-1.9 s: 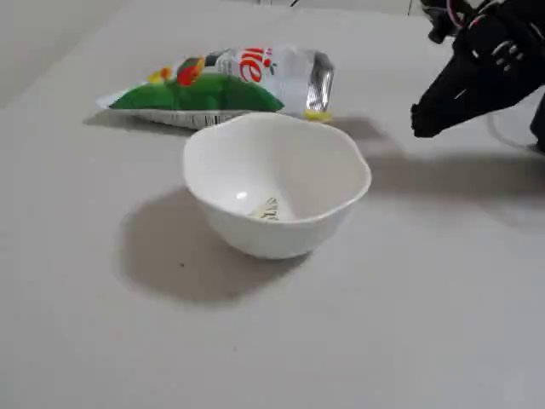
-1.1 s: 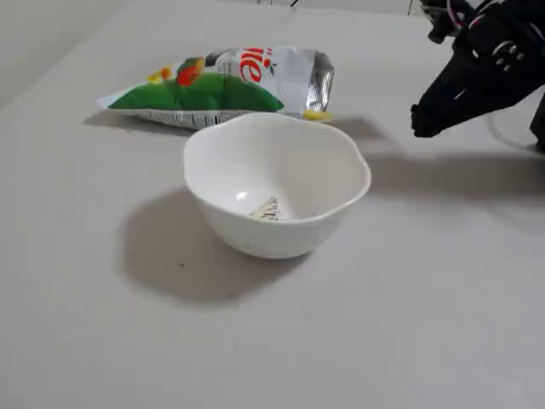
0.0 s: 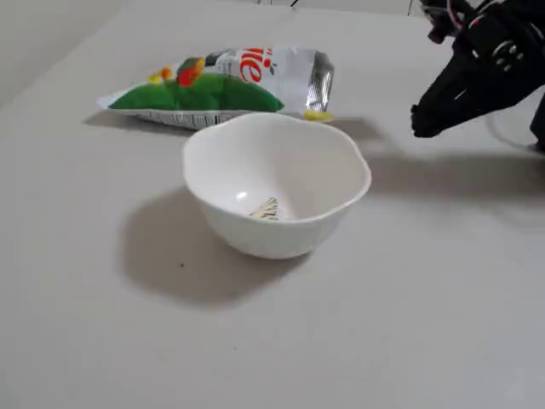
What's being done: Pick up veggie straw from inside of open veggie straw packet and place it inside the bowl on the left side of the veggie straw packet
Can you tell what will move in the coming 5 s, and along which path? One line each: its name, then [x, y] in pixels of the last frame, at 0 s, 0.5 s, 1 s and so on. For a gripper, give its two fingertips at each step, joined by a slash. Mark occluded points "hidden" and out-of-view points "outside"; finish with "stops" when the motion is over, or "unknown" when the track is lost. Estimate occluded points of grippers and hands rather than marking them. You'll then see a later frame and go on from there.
yellow veggie straw: [296, 113] [296, 113] [296, 113] [296, 113] [296, 113] [297, 115] [301, 116] [306, 113] [311, 108] [316, 103] [303, 135]
black robot gripper: [414, 116]/[417, 132] [411, 122]/[414, 135] [368, 90]/[371, 99] [325, 95]/[329, 104] [312, 99]/[313, 110] [312, 104]/[310, 118] [311, 109]/[311, 120] [312, 108]/[314, 117] [314, 104]/[318, 114] [316, 100]/[322, 111] [343, 69]/[349, 79]

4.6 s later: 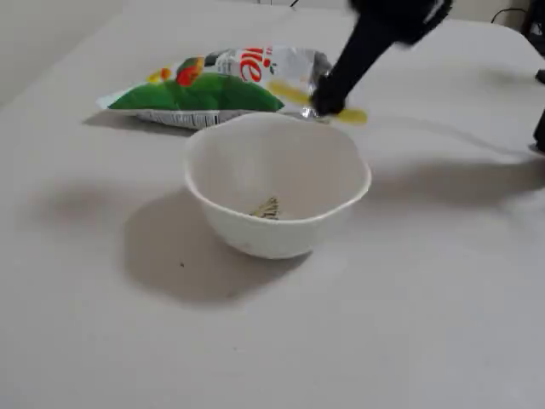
yellow veggie straw: [317, 102] [300, 143] [283, 184] [273, 208] stops
black robot gripper: [317, 100]/[323, 110] [350, 62]/[355, 72] [383, 24]/[388, 33] [407, 25]/[412, 36] [418, 86]/[424, 101] [421, 98]/[427, 114] stops

